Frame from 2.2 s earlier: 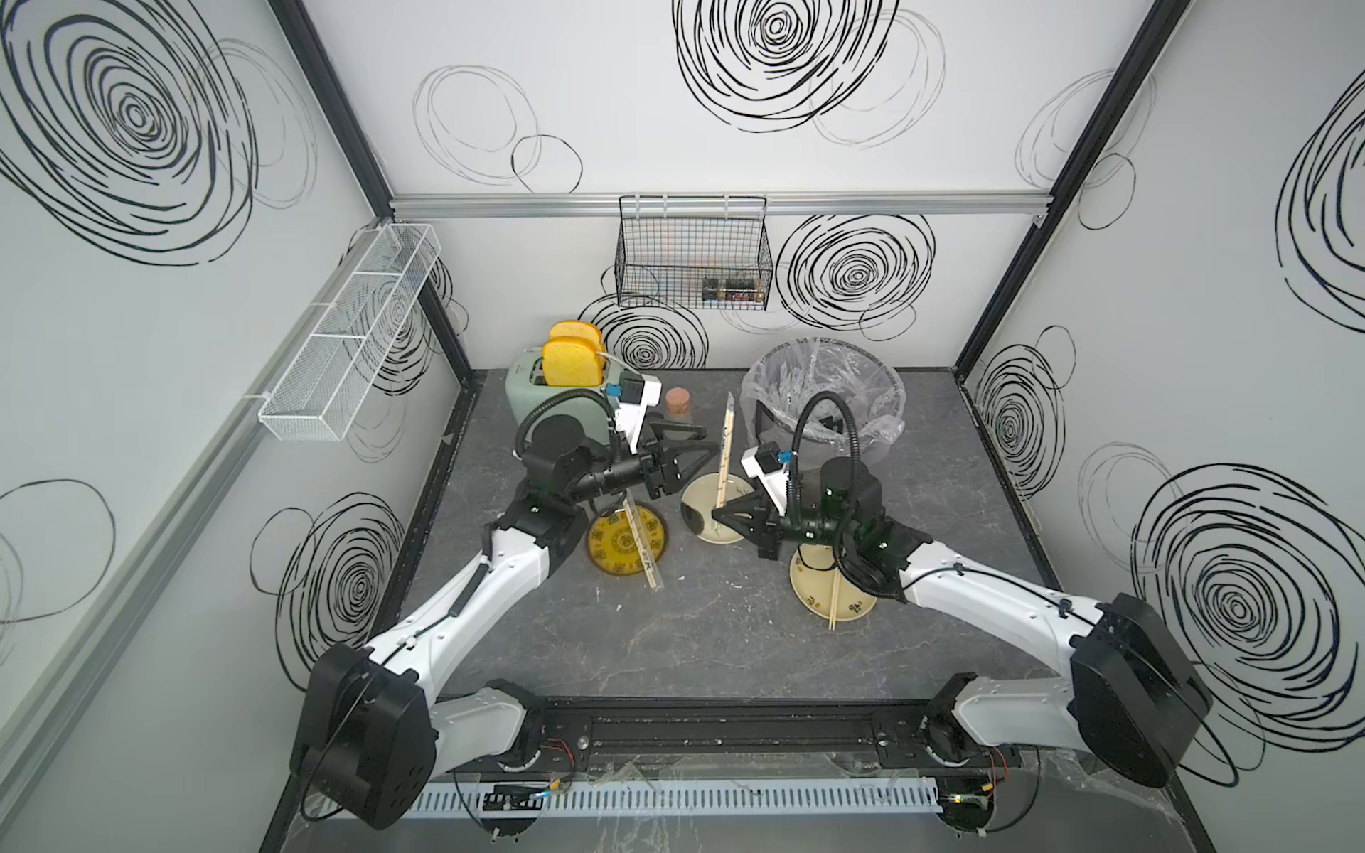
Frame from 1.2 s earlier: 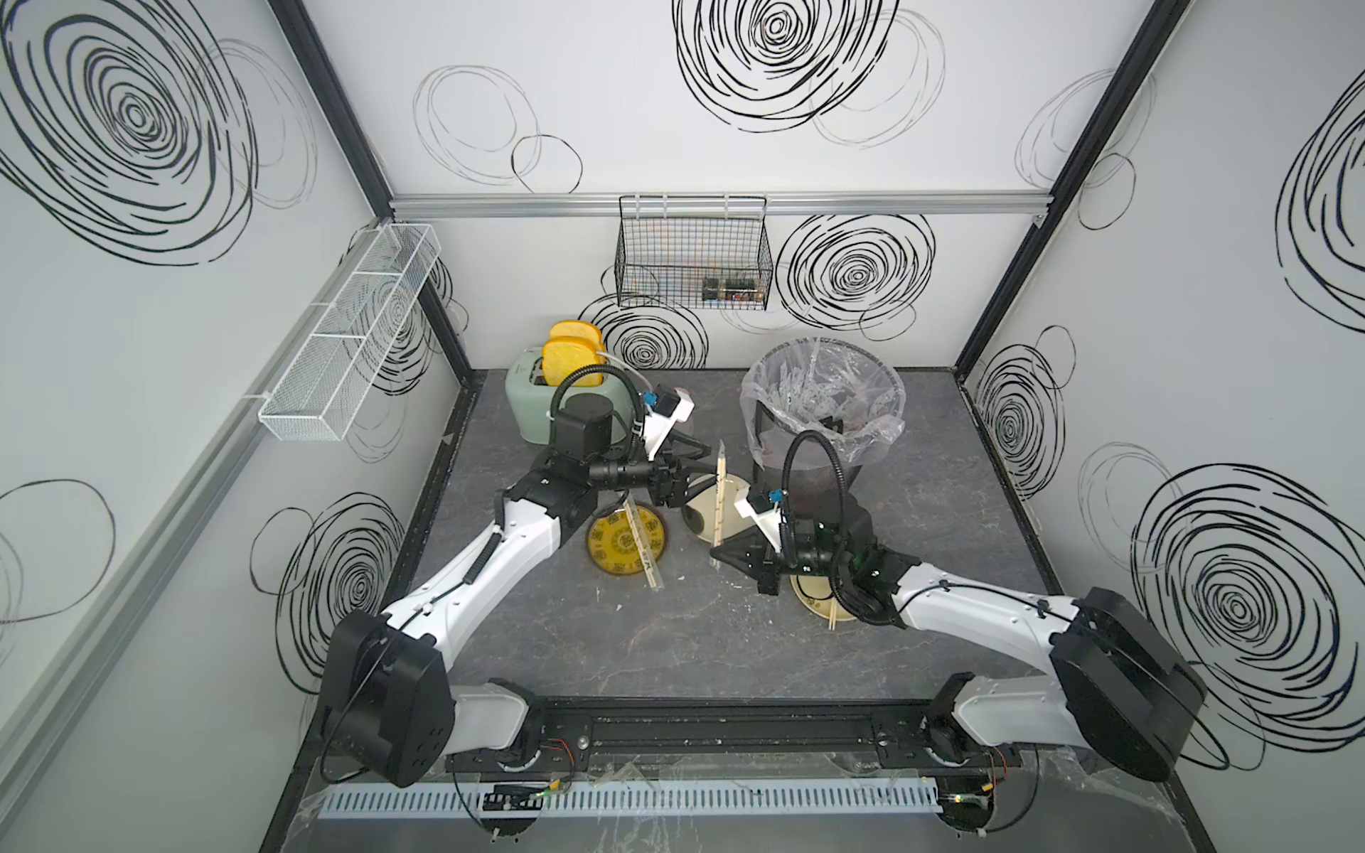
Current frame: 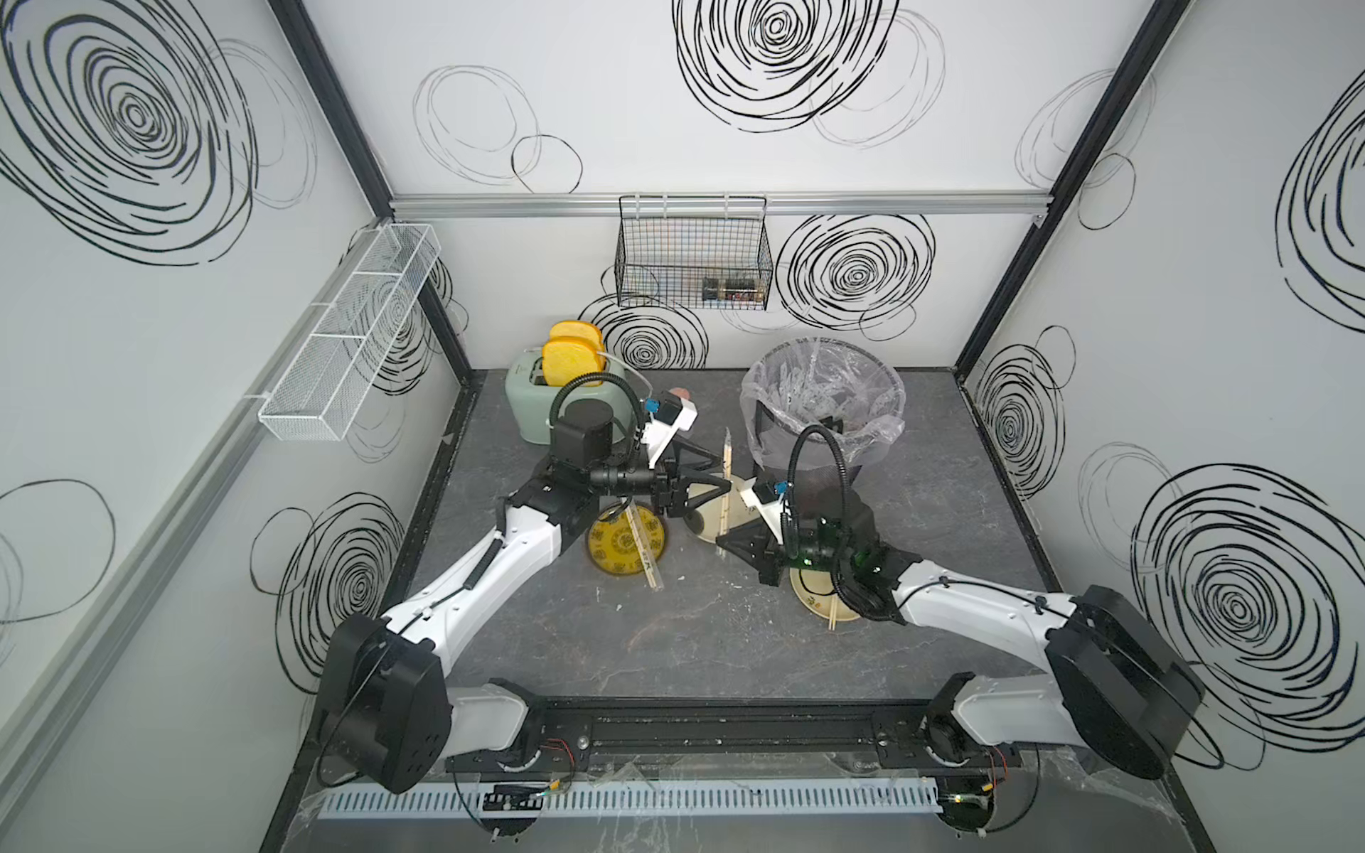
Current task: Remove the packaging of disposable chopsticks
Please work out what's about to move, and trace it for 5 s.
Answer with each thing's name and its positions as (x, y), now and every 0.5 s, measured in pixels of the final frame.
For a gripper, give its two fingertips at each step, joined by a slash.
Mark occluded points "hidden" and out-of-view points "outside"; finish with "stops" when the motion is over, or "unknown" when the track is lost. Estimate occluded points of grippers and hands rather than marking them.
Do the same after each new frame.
clear plastic chopstick wrapper: (725, 493) (721, 501) (721, 501) (719, 520) stops
robot's left gripper: (721, 461)/(730, 486) (726, 468)/(730, 479) (730, 472)/(730, 473) (728, 512)/(729, 514) (728, 501)/(737, 514) (719, 446)/(731, 460) (723, 457)/(728, 463) (729, 491)/(731, 493) (734, 512)/(736, 515) (731, 496)/(741, 509) (728, 459)/(737, 470)

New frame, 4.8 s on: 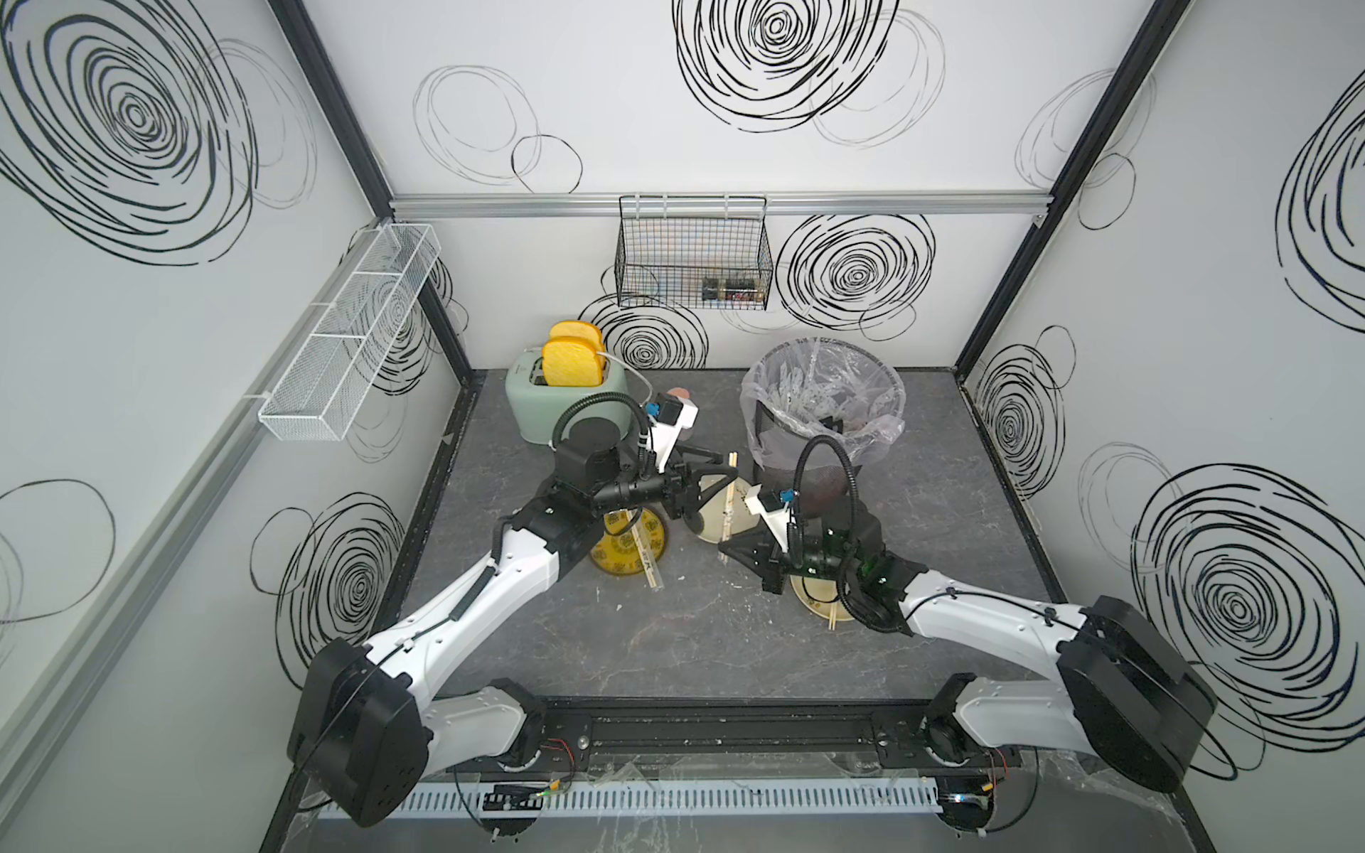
robot's left gripper: (723, 459)/(736, 473) (733, 483)/(738, 489) (735, 516)/(742, 523) (727, 455)/(742, 472) (729, 445)/(742, 460) (735, 455)/(740, 461) (718, 449)/(718, 450) (711, 445)/(711, 445) (706, 449)/(707, 450) stops

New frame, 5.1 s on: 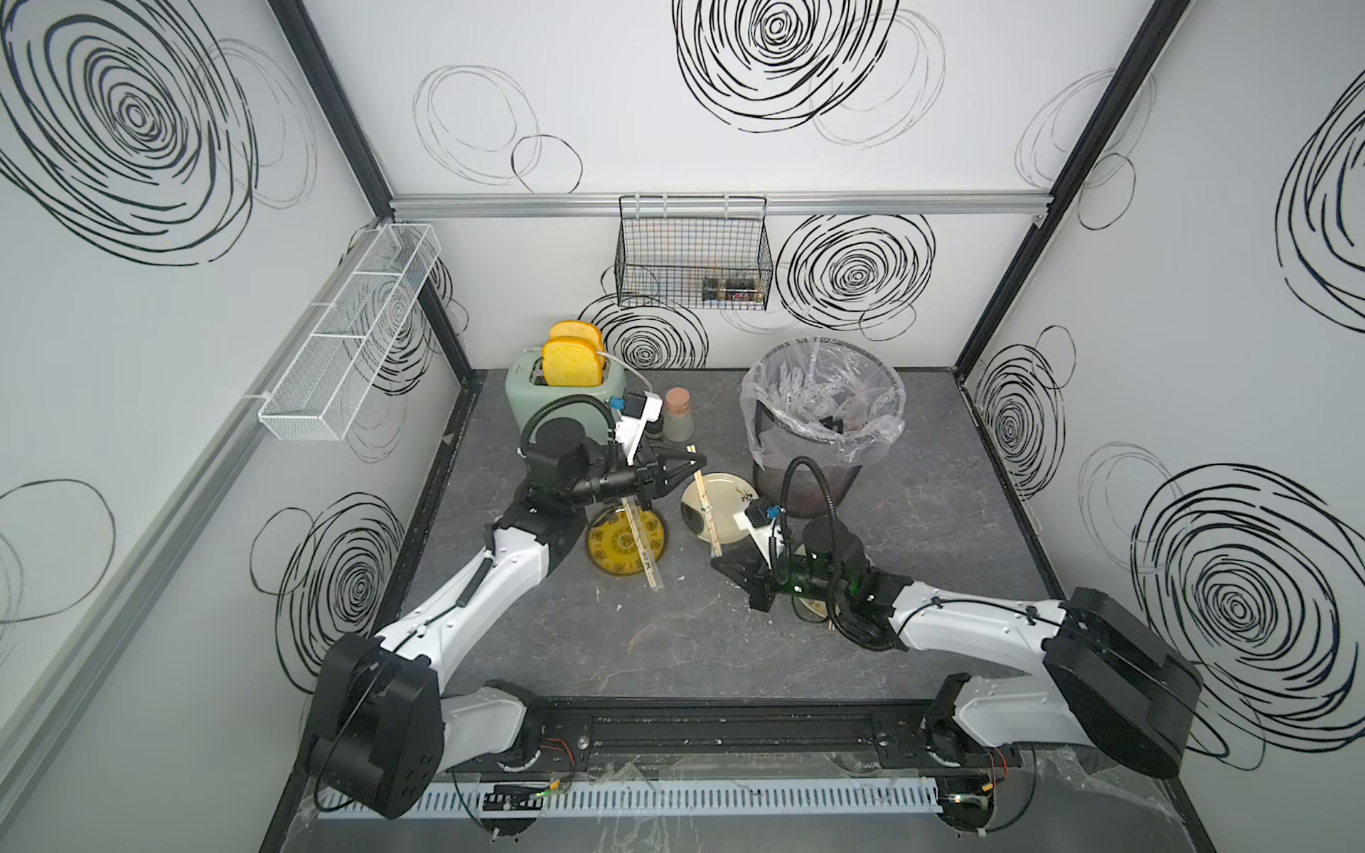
pair of wooden chopsticks: (704, 499) (699, 499) (699, 495) (701, 488) (704, 483) (712, 476) (720, 465) (724, 460) (720, 464) (709, 465) (704, 463)
robot's left gripper: (703, 456)/(703, 457) (690, 452)/(690, 452) (676, 436)/(677, 436) (687, 436)/(687, 436) (701, 444)/(701, 446) (719, 465)/(720, 467) (718, 473)/(722, 479) (715, 432)/(726, 452) (723, 433)/(729, 441) (714, 430)/(714, 431) (708, 427)/(708, 427)
robot's right gripper: (713, 563)/(714, 562) (715, 562)/(715, 561) (718, 585)/(727, 573) (702, 533)/(718, 513) (699, 523)/(699, 522) (707, 508)/(708, 506) (708, 508)/(708, 506) (710, 506)/(711, 504) (704, 512)/(705, 510) (704, 529)/(710, 517) (709, 540)/(710, 539)

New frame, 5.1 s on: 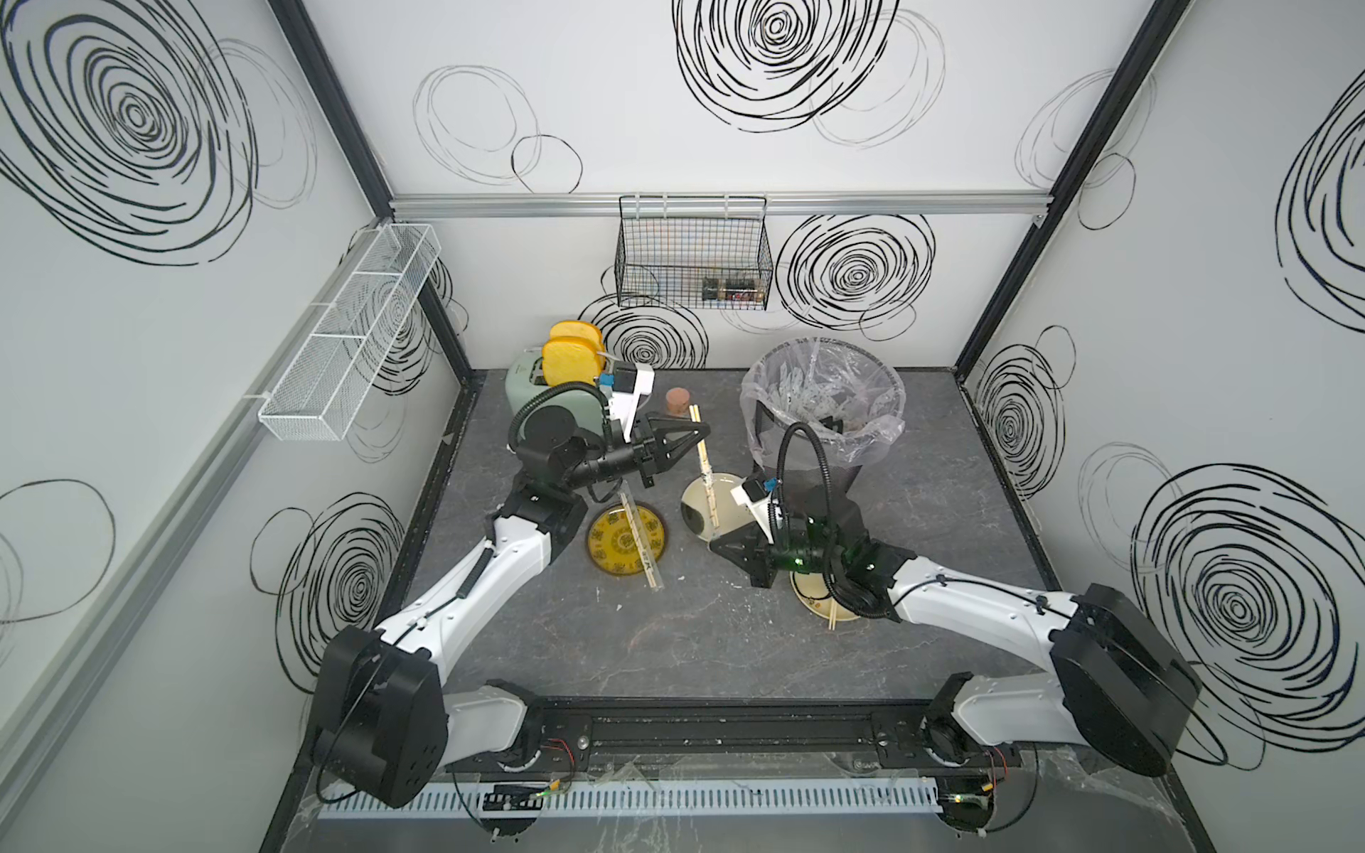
clear plastic chopstick wrapper: (714, 518) (716, 524) (718, 529) (720, 536) (730, 557) (751, 573) (778, 500) (805, 375) (813, 367) (813, 394) (811, 412)
robot's right gripper: (710, 547)/(710, 546) (719, 578)/(727, 567) (708, 539)/(717, 525) (714, 534)/(715, 533) (724, 560)/(725, 559) (744, 574)/(745, 573) (765, 531)/(766, 530) (796, 371)/(798, 370) (819, 380)/(820, 380) (820, 401)/(821, 401) (811, 431)/(812, 431)

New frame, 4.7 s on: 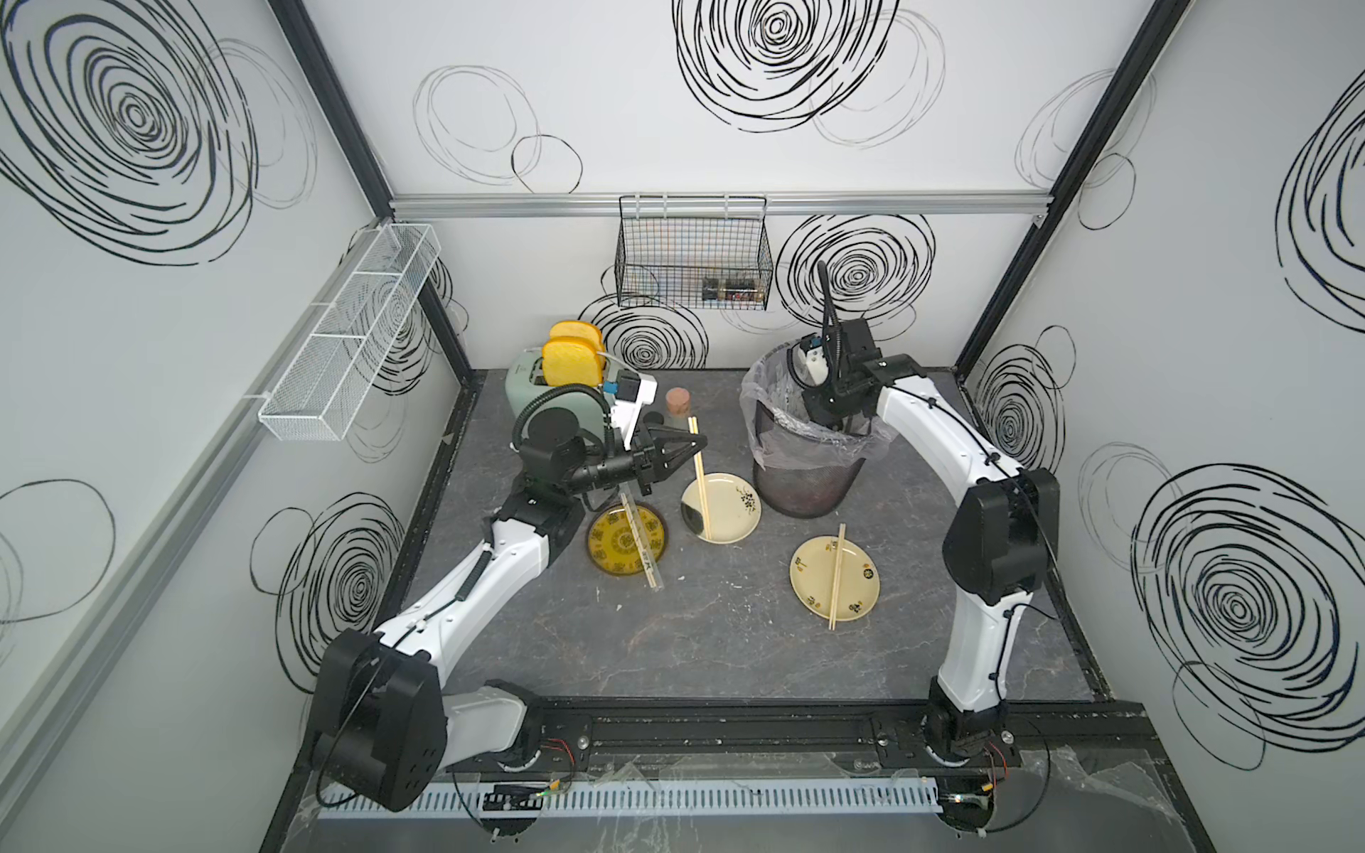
pair of wooden chopsticks: (702, 476) (702, 476) (702, 476) (702, 477) (709, 485) (715, 502) (719, 503) (725, 509) (726, 512) (718, 511) (715, 510)
robot's left gripper: (705, 439)/(705, 439) (705, 440)/(705, 440) (705, 440)/(705, 440) (706, 441)/(706, 441) (714, 450)/(714, 450) (724, 467)/(724, 467) (724, 460)/(724, 460) (735, 473)/(735, 473) (733, 474)/(733, 474) stops
robot's right gripper: (816, 406)/(818, 406) (811, 448)/(812, 448) (799, 417)/(822, 409) (811, 373)/(845, 364) (834, 417)/(869, 404) (781, 540)/(803, 514) (749, 594)/(771, 569) (757, 589)/(781, 564) stops

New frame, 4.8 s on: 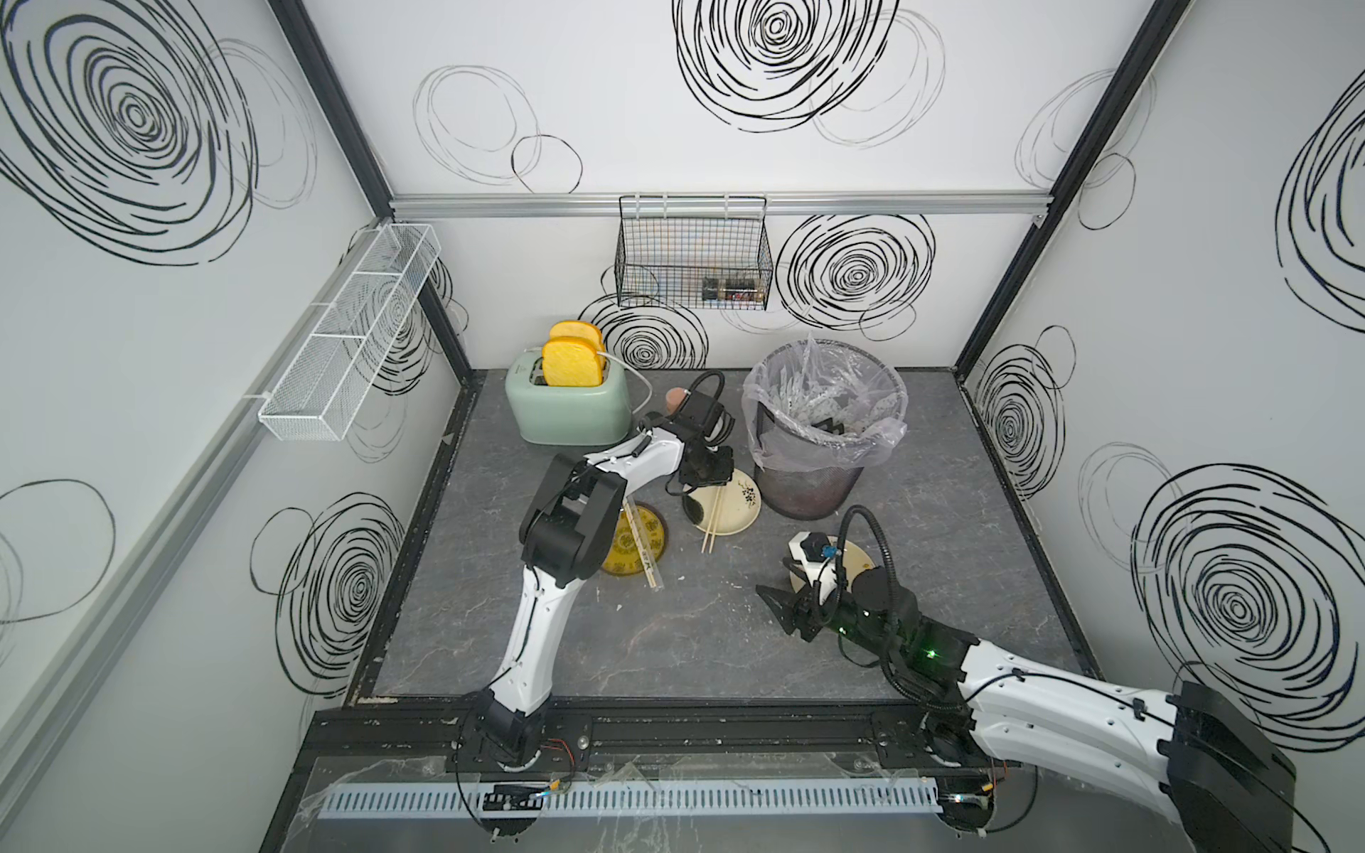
robot's left gripper: (723, 479)/(730, 478) (724, 477)/(732, 477) (723, 473)/(735, 472) (721, 482)/(733, 481) (710, 463)/(721, 463) (600, 465)/(633, 467) (538, 473)/(581, 462) (578, 504)/(618, 494) (604, 524)/(637, 518) (613, 519)/(644, 515) (621, 525)/(647, 523)

